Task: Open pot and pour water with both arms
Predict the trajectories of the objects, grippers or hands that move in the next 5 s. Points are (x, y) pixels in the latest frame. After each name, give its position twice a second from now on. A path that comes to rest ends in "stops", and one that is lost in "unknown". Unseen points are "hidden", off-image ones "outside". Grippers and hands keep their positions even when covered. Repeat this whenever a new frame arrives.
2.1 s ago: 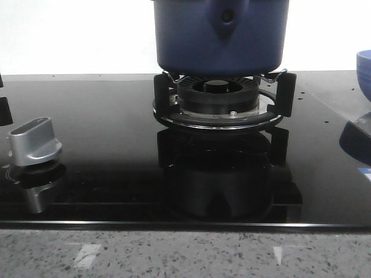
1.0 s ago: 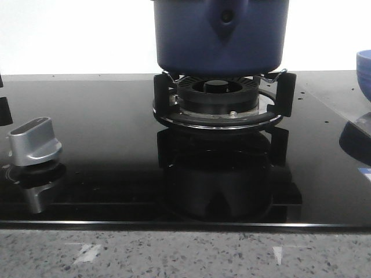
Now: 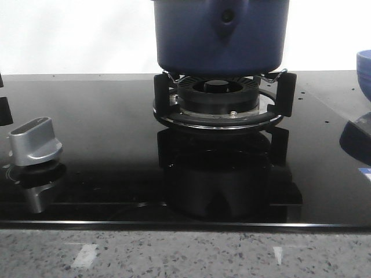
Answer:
blue bowl: (365, 75) (365, 75) (363, 74) (359, 46) (355, 5) hidden hidden hidden hidden hidden hidden

